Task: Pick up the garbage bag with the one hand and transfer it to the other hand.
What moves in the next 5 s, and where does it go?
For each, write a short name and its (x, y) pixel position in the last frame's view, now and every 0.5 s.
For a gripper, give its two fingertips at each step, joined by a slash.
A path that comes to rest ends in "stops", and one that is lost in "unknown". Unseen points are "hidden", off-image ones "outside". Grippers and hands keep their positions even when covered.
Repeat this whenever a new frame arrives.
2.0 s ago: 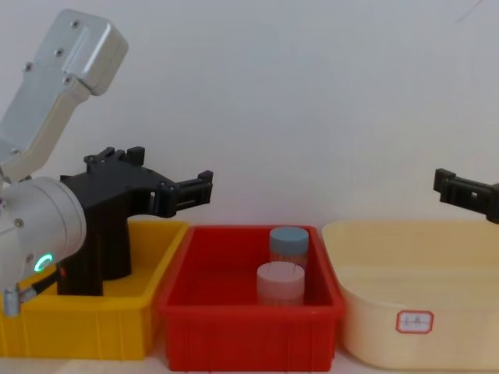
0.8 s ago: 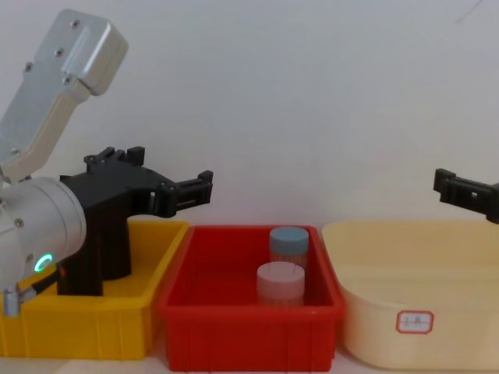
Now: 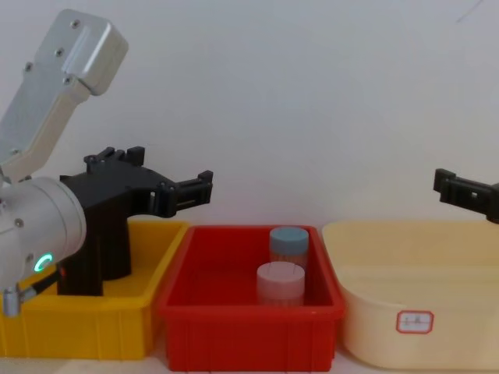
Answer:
left gripper: (207, 187)/(138, 159) (219, 168)/(152, 141) (128, 140)/(99, 122) (37, 111)/(46, 102) (0, 105)/(9, 99) outside (5, 163)/(35, 156) (16, 178)/(57, 171) (27, 193)/(80, 185) (33, 196)/(86, 189) (30, 199)/(81, 192)
right gripper: (439, 184)/(497, 166) (431, 155)/(497, 144) (382, 149)/(432, 143) (334, 143)/(366, 143) (301, 154)/(323, 155) (286, 171)/(307, 171) (279, 181)/(298, 180) (272, 189)/(291, 188) (266, 197)/(285, 196) (260, 199)/(279, 197) (253, 203)/(274, 200)

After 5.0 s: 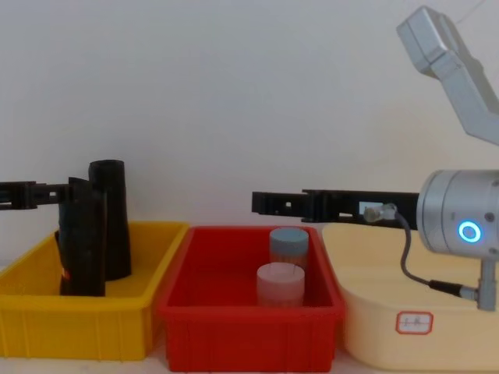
left gripper: (30, 199)/(81, 192) (35, 176)/(84, 169) (41, 153)/(87, 146) (47, 139)/(90, 132) (55, 164)/(97, 159) (65, 174)/(93, 169) (76, 184)/(89, 179) (80, 191)/(87, 185) (89, 197)/(92, 190) (101, 207)/(101, 200) (99, 212)/(105, 206)
right gripper: (253, 203)/(274, 200) (249, 205)/(270, 202) (245, 207)/(266, 204) (242, 209)/(264, 206) (242, 210)/(264, 206) (245, 212)/(266, 208) (248, 213)/(268, 209) (251, 213)/(271, 210) (250, 213)/(271, 210) (246, 215)/(267, 211) (249, 224)/(267, 219)

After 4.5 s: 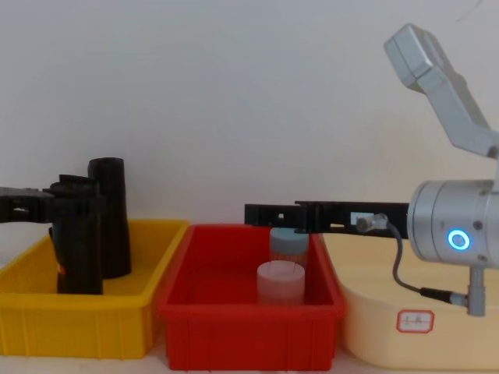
black garbage bag roll: (77, 242) (76, 242) (76, 242) (76, 242) (76, 242) (76, 242) (76, 242) (76, 242) (74, 242) (71, 242) (70, 233)
pink-lidded toothpick jar: (281, 295) (281, 295) (281, 295) (281, 295) (281, 295) (280, 295) (280, 294) (279, 293) (279, 293) (279, 293) (281, 284)
left gripper: (101, 207)/(101, 200) (99, 212)/(105, 206) (98, 216)/(108, 212) (97, 217)/(109, 213) (97, 217)/(109, 213) (97, 217)/(109, 213) (97, 217)/(109, 213) (97, 217)/(109, 213) (95, 216)/(106, 213) (88, 216)/(98, 212) (85, 206)/(95, 202)
right gripper: (246, 215)/(267, 211) (249, 224)/(267, 219) (251, 233)/(267, 227) (252, 251)/(268, 243) (252, 270)/(270, 260) (253, 282)/(271, 271) (255, 283)/(269, 273) (257, 284)/(268, 275) (258, 285)/(267, 277) (258, 285)/(267, 277) (260, 274)/(269, 266)

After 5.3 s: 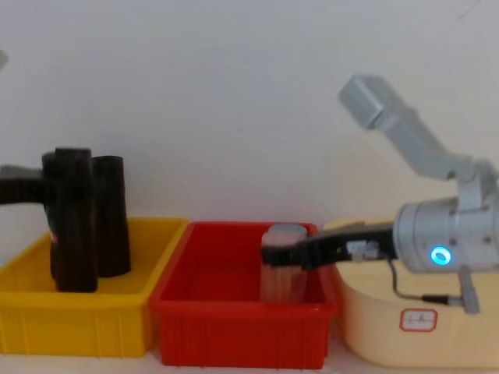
black garbage bag roll: (72, 220) (90, 126) (175, 120) (260, 114) (333, 110) (358, 112) (382, 114) (402, 116) stops
pink-lidded toothpick jar: (283, 270) (326, 181) (388, 204) (450, 227) (497, 245) hidden hidden hidden hidden hidden hidden
left gripper: (87, 190)/(98, 187) (103, 93)/(117, 89) (189, 84)/(201, 80) (274, 74)/(285, 72) (349, 67)/(356, 66) (379, 68)/(379, 68) (408, 69)/(403, 71) (432, 70)/(421, 72) stops
right gripper: (263, 256)/(271, 249) (308, 160)/(316, 153) (375, 183)/(381, 177) (442, 206)/(447, 201) (496, 225)/(497, 220) (496, 223)/(497, 221) (496, 222)/(497, 222) (487, 219)/(497, 221) (427, 203)/(477, 204) (408, 182)/(451, 182) (404, 174)/(444, 172)

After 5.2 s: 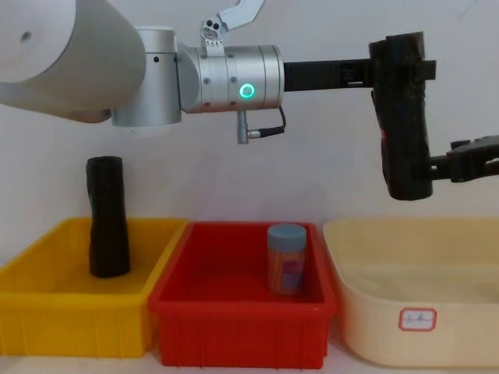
black garbage bag roll: (402, 116) (402, 116) (402, 116) (401, 116) (400, 115) (401, 113) (400, 113) (430, 111) (473, 157) (440, 208) (371, 274)
left gripper: (434, 70)/(423, 72) (434, 70)/(423, 72) (434, 70)/(423, 72) (433, 70)/(422, 72) (433, 70)/(422, 72) (433, 69)/(422, 72) (439, 69)/(418, 73) (444, 69)/(412, 75) stops
right gripper: (403, 171)/(441, 168) (402, 170)/(439, 168) (371, 174)/(390, 175) (365, 171)/(374, 173) (367, 168)/(374, 170) (370, 166)/(378, 168) (371, 165)/(379, 168) (399, 161)/(407, 164) (441, 202)/(452, 202) (417, 237)/(431, 237) (392, 252)/(412, 250)

